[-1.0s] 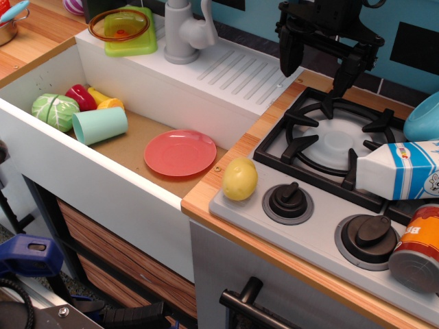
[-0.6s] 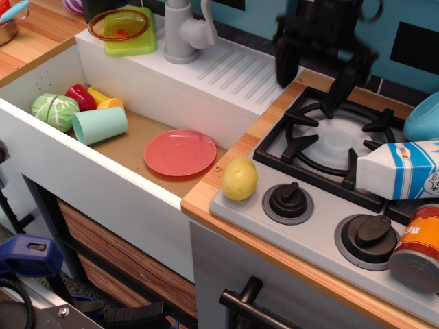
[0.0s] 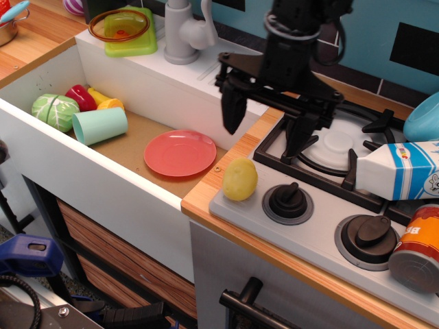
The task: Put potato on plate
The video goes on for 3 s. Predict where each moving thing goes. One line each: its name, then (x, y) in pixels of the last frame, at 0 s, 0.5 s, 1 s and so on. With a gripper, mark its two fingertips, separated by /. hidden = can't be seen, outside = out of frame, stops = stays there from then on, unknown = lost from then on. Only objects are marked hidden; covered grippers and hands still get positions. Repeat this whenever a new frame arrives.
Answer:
yellow potato: (240, 179) (240, 179) (240, 179) (237, 177) (234, 175) (216, 125) (192, 115)
black gripper: (231, 134)/(291, 156) (219, 155)/(277, 173) (213, 164)/(269, 180) (213, 173)/(261, 187) (213, 183)/(254, 194) (200, 129)/(232, 144) (181, 117)/(206, 134)

